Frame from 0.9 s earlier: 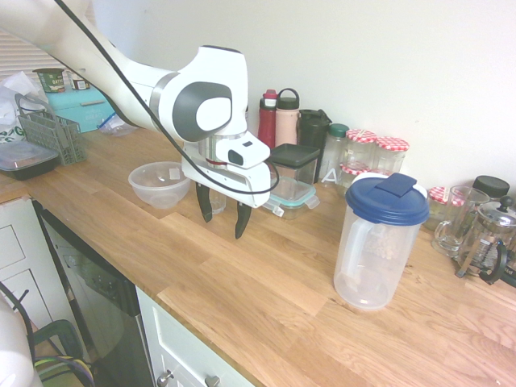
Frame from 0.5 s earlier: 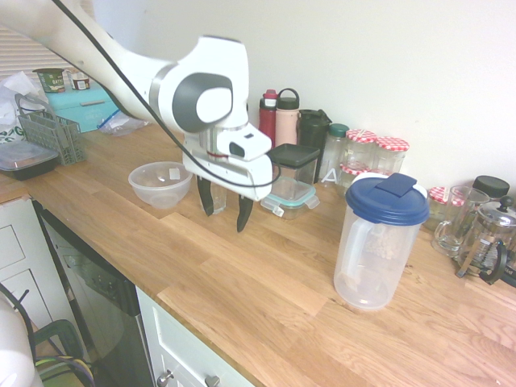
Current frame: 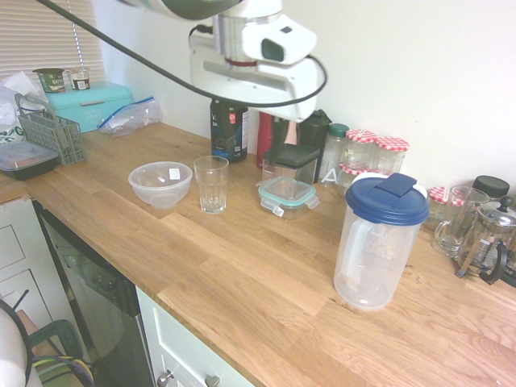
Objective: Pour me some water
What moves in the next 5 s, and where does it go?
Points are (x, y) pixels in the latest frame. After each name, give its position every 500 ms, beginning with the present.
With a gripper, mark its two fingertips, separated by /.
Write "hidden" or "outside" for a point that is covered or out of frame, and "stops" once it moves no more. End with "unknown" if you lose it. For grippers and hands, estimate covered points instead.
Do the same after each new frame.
clear plastic pitcher with blue lid: (378, 241) (378, 241) (378, 241) (378, 241) (377, 239) (375, 236) (360, 198) (281, 162) (243, 161) (232, 171) (240, 177)
gripper: (269, 158)/(231, 144) (337, 185)/(288, 162) (377, 230)/(325, 206) (384, 240)/(335, 216) (372, 237)/(344, 223) (361, 232)/(351, 227) (357, 194)/(350, 192) (281, 140)/(275, 140) (239, 127)/(234, 127) (234, 131)/(230, 133) (237, 137)/(233, 139)

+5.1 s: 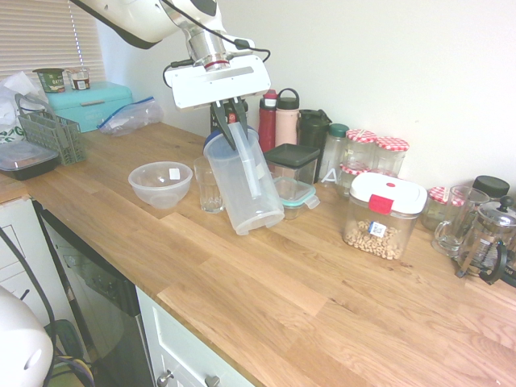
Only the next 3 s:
clear plastic pitcher with blue lid: (243, 178) (238, 155) (286, 176) (338, 201) (375, 222) (368, 232) (361, 241)
gripper: (242, 137)/(237, 139) (242, 112)/(237, 112) (278, 127)/(273, 127) (335, 188)/(329, 185) (370, 218)/(364, 215) (346, 224)/(340, 222) (343, 233)/(337, 230)

